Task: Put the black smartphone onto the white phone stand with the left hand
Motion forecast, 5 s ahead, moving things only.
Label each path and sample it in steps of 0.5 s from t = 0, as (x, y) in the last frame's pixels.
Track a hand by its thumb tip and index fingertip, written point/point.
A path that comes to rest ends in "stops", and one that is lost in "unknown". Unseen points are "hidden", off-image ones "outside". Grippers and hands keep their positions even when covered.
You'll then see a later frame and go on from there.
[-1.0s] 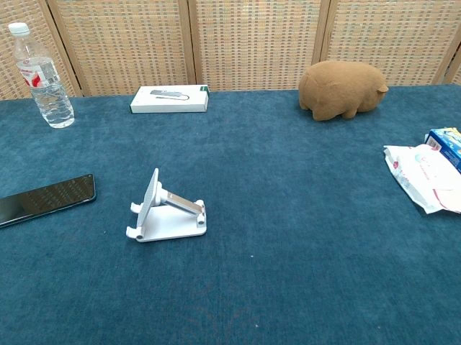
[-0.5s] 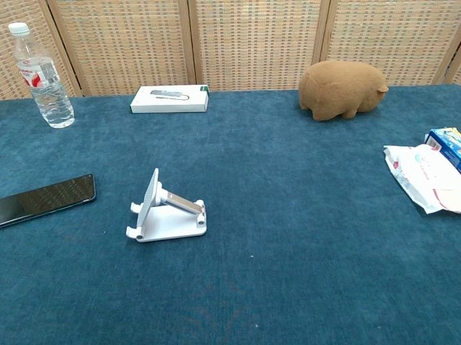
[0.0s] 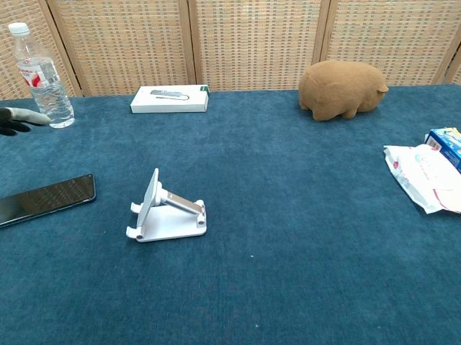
black smartphone: (42, 201) (42, 201) (42, 201) (43, 202) (52, 207) (52, 207) (52, 207) (52, 207) (51, 208) (46, 205) (47, 178)
left robot hand: (0, 132)/(51, 120) (52, 147)/(102, 139) (61, 162)/(107, 154) (66, 171)/(114, 163) (82, 188)/(122, 159) (47, 219)/(98, 158) (50, 241)/(104, 183) (54, 239)/(104, 191) (59, 239)/(102, 198) (62, 231)/(97, 192) (61, 195)/(91, 151)

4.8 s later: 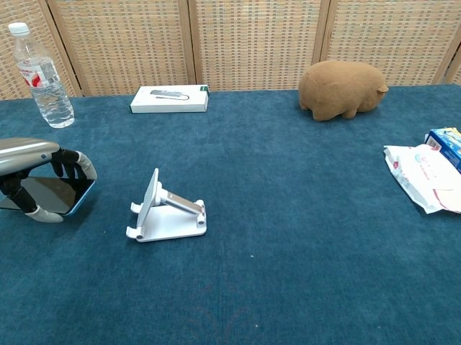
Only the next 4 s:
black smartphone: (43, 196) (54, 152) (89, 149) (119, 168) (130, 173) (131, 177) (128, 181) (147, 183) (154, 183)
left robot hand: (63, 220)/(95, 178) (59, 157)/(86, 111) (86, 138)/(106, 93) (116, 153)/(131, 109) (132, 163)/(143, 117) (133, 168)/(144, 122) (130, 173)/(142, 127) (124, 170)/(129, 95) (46, 127)/(51, 22)

